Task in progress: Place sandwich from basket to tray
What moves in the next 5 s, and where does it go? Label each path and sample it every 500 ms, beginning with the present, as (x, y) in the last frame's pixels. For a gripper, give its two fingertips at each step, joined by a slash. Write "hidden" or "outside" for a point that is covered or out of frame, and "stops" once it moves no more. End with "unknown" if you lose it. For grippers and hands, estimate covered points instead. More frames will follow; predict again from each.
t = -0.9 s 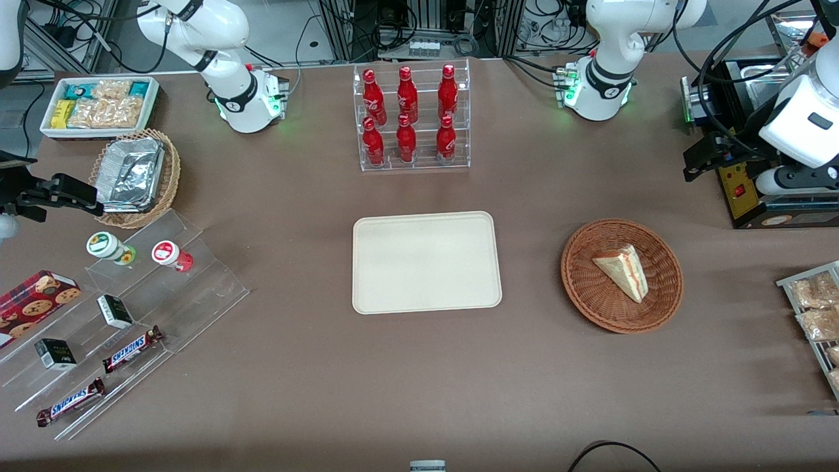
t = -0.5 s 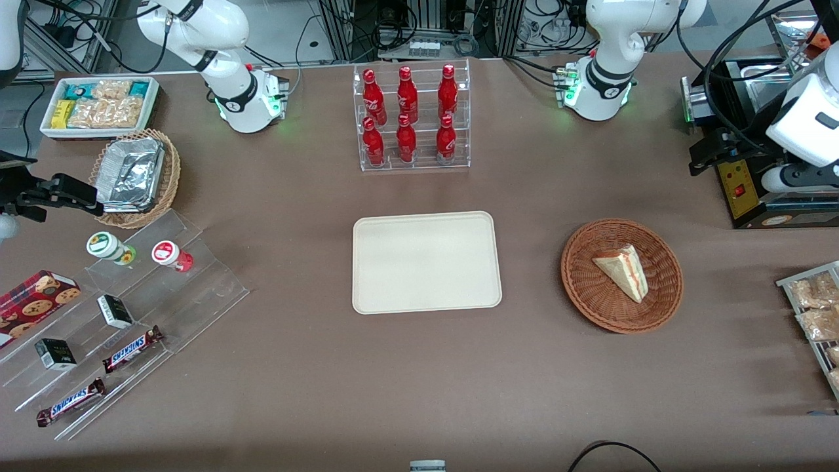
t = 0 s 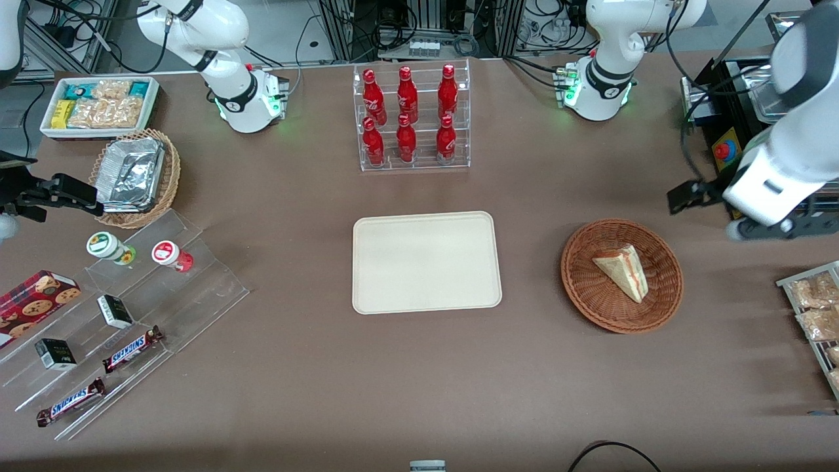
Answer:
triangular sandwich: (625, 270) (625, 270) (625, 270) (625, 270) (625, 270) (625, 272) (628, 261) (602, 251) (522, 253) (454, 256) (425, 252)
gripper: (674, 209)/(725, 205) (644, 240)/(687, 231) (624, 250)/(659, 236) (616, 255)/(648, 241) (614, 263)/(644, 249) (620, 265)/(633, 259) (627, 255)/(636, 251) (606, 228)/(614, 226) (513, 232)/(520, 231) (447, 239)/(453, 238) (419, 236)/(425, 236)

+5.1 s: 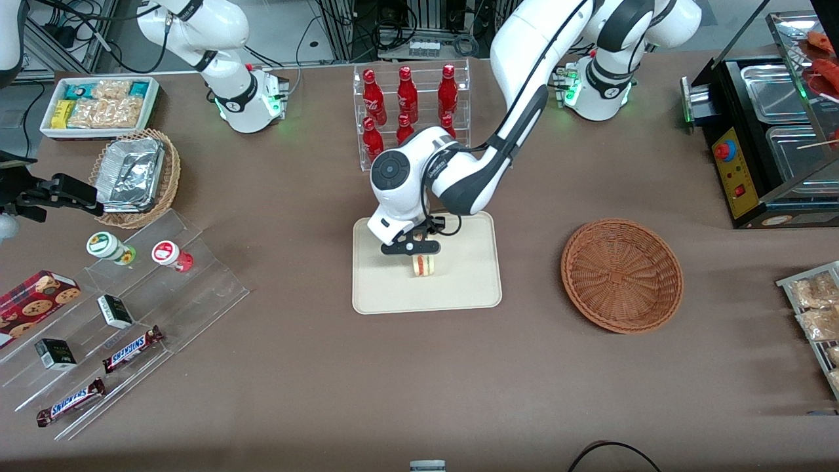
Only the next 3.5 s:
gripper: (420, 237)/(426, 236) (420, 241)/(425, 241) (411, 243)/(429, 243) (416, 233)/(455, 226) (489, 217)/(535, 205) (590, 189)/(643, 182) (664, 171)/(719, 168) (698, 156)/(755, 155)

